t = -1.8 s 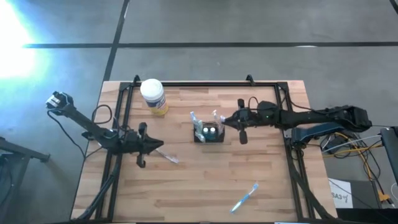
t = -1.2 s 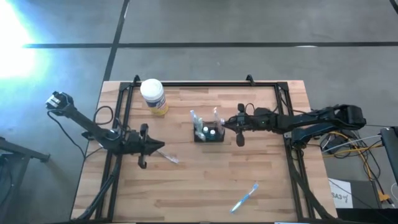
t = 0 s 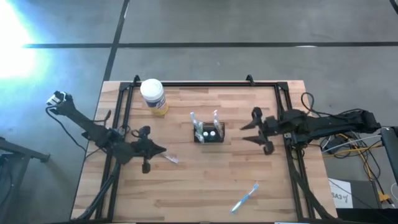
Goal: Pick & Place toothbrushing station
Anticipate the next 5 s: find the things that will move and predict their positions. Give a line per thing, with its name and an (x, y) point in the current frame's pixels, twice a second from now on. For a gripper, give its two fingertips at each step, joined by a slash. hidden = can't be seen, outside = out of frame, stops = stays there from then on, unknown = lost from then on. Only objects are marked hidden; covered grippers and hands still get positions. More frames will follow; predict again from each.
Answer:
pale lilac wrapped toothbrush: (167, 156) (167, 156) (167, 156) hidden hidden hidden (181, 154) (194, 152) (205, 150) (208, 146) (212, 142)
robot's left gripper: (166, 149)/(166, 150) (168, 152)/(168, 155) (167, 156)/(166, 166) (168, 153)/(167, 161) (165, 154)/(164, 161) (167, 156)/(167, 157) (182, 153)/(182, 154) (196, 156)/(196, 156) (204, 152)/(204, 152) (209, 149)/(209, 149) (210, 143)/(210, 143)
robot's right gripper: (242, 138)/(240, 129) (246, 142)/(246, 141) (246, 143)/(246, 143) (246, 143)/(246, 143) (246, 143)/(246, 143) (246, 143)/(246, 143) (246, 142)/(246, 142) (248, 140)/(247, 137) (234, 148)/(230, 136) (216, 149)/(213, 139) (212, 151)/(209, 143)

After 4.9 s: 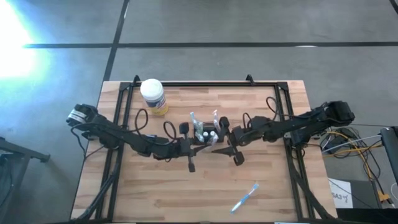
pale lilac wrapped toothbrush: (210, 143) (220, 139) (231, 135) (239, 133) (245, 132) (251, 131) (249, 129) (236, 128) (226, 127) (222, 127) (220, 128)
robot's left gripper: (210, 143)/(210, 143) (211, 144)/(211, 145) (203, 146)/(203, 150) (169, 141)/(169, 141) (161, 142)/(161, 142) (161, 140)/(161, 140) (163, 133)/(163, 133) (164, 134)/(164, 134) stops
robot's right gripper: (213, 151)/(209, 142) (210, 147)/(210, 147) (220, 145)/(220, 145) (243, 136)/(243, 136) (254, 134)/(254, 134) (256, 136)/(256, 135) (249, 128)/(249, 127) (232, 129)/(232, 128) (225, 125)/(225, 125) (219, 127)/(219, 127) (217, 130)/(217, 127)

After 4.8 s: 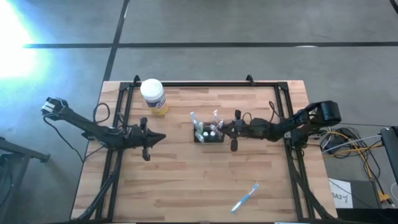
blue and white toothbrush: (244, 198) (244, 198) (244, 198) (244, 198) (244, 198) (244, 198) (244, 198) (244, 198) (240, 195) (229, 188) (226, 188)
robot's left gripper: (165, 135)/(165, 136) (166, 137)/(166, 137) (166, 137)/(166, 137) (166, 137)/(166, 137) (167, 146)/(167, 146) (195, 163)/(195, 164) (226, 189)/(226, 190) (244, 198)/(245, 206) (240, 194)/(242, 203) (222, 183)/(224, 192) (219, 185)/(219, 186)
robot's right gripper: (217, 129)/(217, 128) (219, 129)/(220, 123) (222, 129)/(223, 122) (215, 128)/(216, 121) (234, 135)/(233, 129) (246, 136)/(246, 136) (246, 137)/(246, 137) (249, 136)/(249, 135) stops

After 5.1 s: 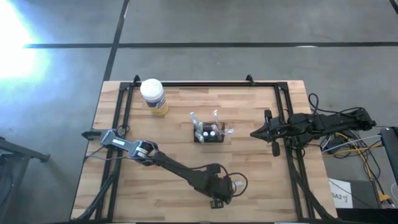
blue and white toothbrush: (226, 189) (217, 182) (176, 157) (176, 154) (183, 153) (187, 146) (188, 139) stops
robot's left gripper: (219, 186)/(219, 187) (213, 184)/(213, 184) (177, 162)/(177, 163) (174, 157)/(174, 158) (180, 154)/(180, 155) (185, 143)/(185, 144) (185, 139)/(185, 140) (185, 139)/(185, 140) (183, 139)/(184, 148) (187, 135)/(188, 144) (191, 132)/(192, 141)
robot's right gripper: (250, 135)/(250, 135) (250, 136)/(250, 136) (246, 137)/(246, 137) (238, 136)/(238, 136) (217, 144)/(216, 138) (196, 143)/(195, 134) (185, 144)/(183, 137) (184, 141)/(184, 140) stops

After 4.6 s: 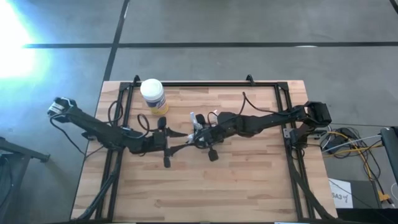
blue and white toothbrush: (189, 140) (189, 140) (189, 140) (186, 138) (182, 133) (177, 129) (186, 124) (198, 122) (201, 123) stops
robot's left gripper: (187, 134)/(188, 143) (192, 133)/(194, 142) (191, 137)/(192, 141) (191, 138)/(192, 142) (190, 141)/(190, 142) (183, 135)/(183, 136) (186, 120)/(186, 121) (202, 117)/(202, 117) (202, 122)/(202, 123) (202, 123)/(202, 126) (201, 119)/(201, 126)
robot's right gripper: (187, 144)/(187, 144) (186, 143)/(186, 142) (187, 143)/(187, 143) (186, 143)/(186, 143) (189, 145)/(188, 141) (215, 142)/(212, 133) (237, 139)/(237, 138) (240, 139)/(240, 138) stops

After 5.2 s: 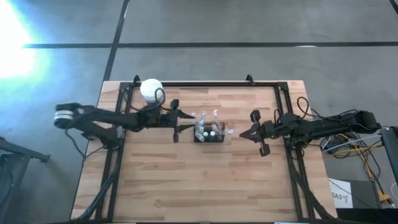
robot's left gripper: (196, 117)/(197, 124) (169, 126)/(169, 126) (159, 128)/(159, 128) stops
robot's right gripper: (240, 136)/(240, 135) (246, 129)/(246, 129) (252, 127)/(252, 127) (252, 123)/(252, 123) stops

